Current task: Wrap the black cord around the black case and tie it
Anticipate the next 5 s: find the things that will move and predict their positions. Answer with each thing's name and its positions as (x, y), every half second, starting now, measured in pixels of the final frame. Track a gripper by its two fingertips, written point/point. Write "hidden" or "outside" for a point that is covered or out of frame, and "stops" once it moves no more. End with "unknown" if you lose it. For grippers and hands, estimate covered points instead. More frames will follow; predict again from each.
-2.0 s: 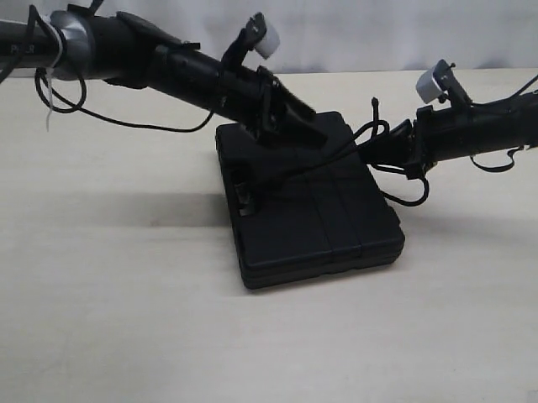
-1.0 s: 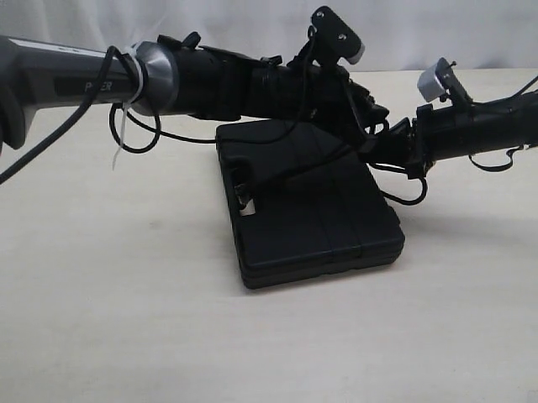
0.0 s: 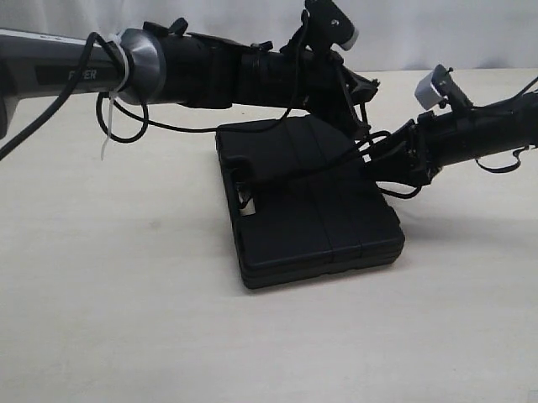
black cord: (334, 157) (329, 145) (331, 146) (333, 148) (334, 157) (332, 166) stops
robot's left gripper: (374, 90)/(375, 91) (366, 38)/(367, 39) (372, 42)/(373, 43) (384, 52)/(385, 53) (399, 25)/(399, 25) (353, 95)/(353, 95) (294, 88)/(294, 88) (276, 88)/(276, 88) (276, 93)/(276, 93) (297, 117)/(297, 139) (297, 121)/(299, 154)
robot's right gripper: (359, 173)/(367, 156) (381, 168)/(395, 152) (387, 142)/(406, 129) (364, 124)/(382, 113) (368, 168)/(374, 163) (357, 149)/(370, 137) (330, 164)/(338, 146) (334, 166)/(343, 147) (333, 145)/(334, 142) (332, 131)/(334, 129) (332, 131)/(334, 129)

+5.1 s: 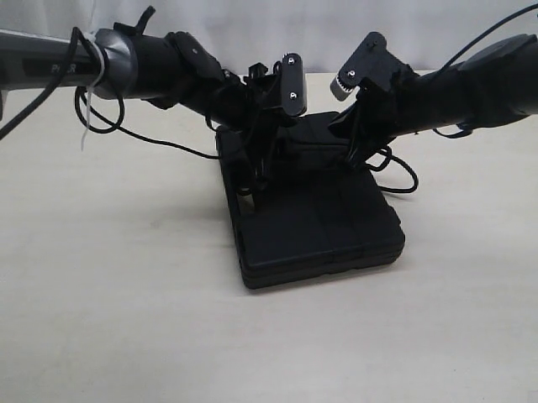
black plastic case: (308, 199) (308, 199) (308, 199) (308, 199) (308, 199) (307, 199) (307, 199) (307, 199) (303, 200) (289, 202) (264, 201)
black cord: (331, 169) (331, 169) (328, 151) (322, 141) (314, 143) (311, 143) (313, 144) (316, 146) (320, 147) (322, 144) (341, 136)
robot's left gripper: (297, 124)/(299, 158) (298, 144)/(298, 145) (305, 89)/(305, 90) (315, 65)/(315, 65) (317, 38)/(317, 38) (317, 23)/(317, 23) (320, 39)/(320, 40) (315, 44)/(316, 53) (284, 98)/(288, 137) (292, 168)/(293, 189) (249, 138)/(249, 146)
robot's right gripper: (332, 131)/(334, 129) (332, 131)/(334, 129) (338, 127)/(339, 125) (359, 109)/(361, 108) (359, 144)/(361, 142) (344, 141)/(346, 139) (332, 107)/(358, 84) (338, 99)/(340, 97) (364, 70)/(367, 69) (372, 57)/(375, 55) (435, 62)/(439, 60)

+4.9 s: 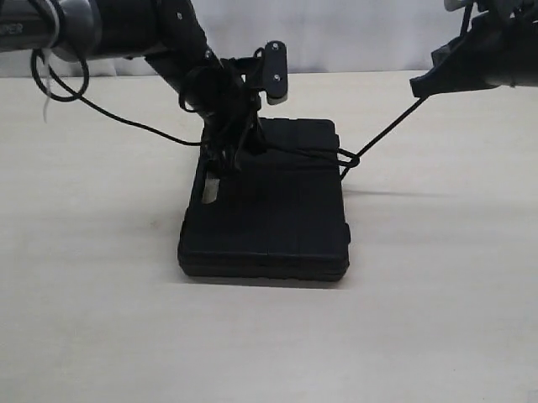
black plastic case: (266, 201) (255, 201) (244, 202) (238, 202) (234, 201) (231, 200) (228, 199) stops
black cord: (341, 134) (339, 145) (337, 155) (337, 160) (339, 160) (341, 160) (340, 161) (338, 162) (338, 160) (341, 165) (341, 165)
robot's left gripper: (261, 143)/(261, 151) (228, 153)/(229, 159) (221, 145)/(222, 162) (284, 126)/(286, 155) (276, 161)/(276, 167) (263, 160)/(263, 162) (256, 151)/(256, 153) (237, 152)/(238, 154) (235, 151)/(236, 161) (235, 146)/(238, 167) (251, 148)/(254, 168)
robot's right gripper: (435, 60)/(438, 59) (457, 58)/(461, 57) (504, 100)/(508, 99) (506, 101)/(510, 100) (506, 100)/(510, 99) (512, 115)/(516, 115) (507, 130)/(511, 130) (490, 161)/(494, 160) (470, 158)/(518, 155) (519, 128)/(528, 127) (481, 187)/(484, 187)

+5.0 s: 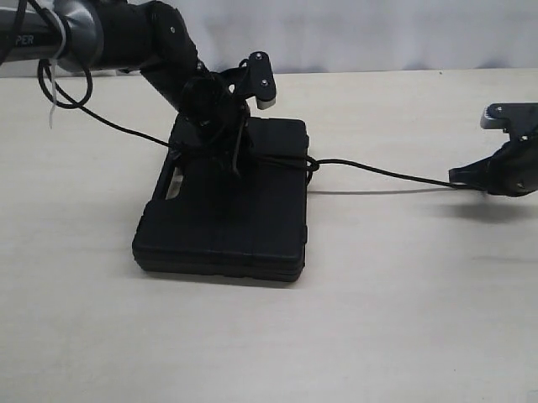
robot's left gripper: (251, 148)/(254, 168) (251, 148)/(254, 168) (256, 123)/(261, 143) (238, 62)/(238, 62) outside outside outside outside outside outside outside
robot's right gripper: (481, 187)/(484, 187) (495, 195)/(498, 195) (499, 189)/(502, 190) (507, 112)/(510, 112) (524, 85)/(528, 85) outside outside outside outside outside outside

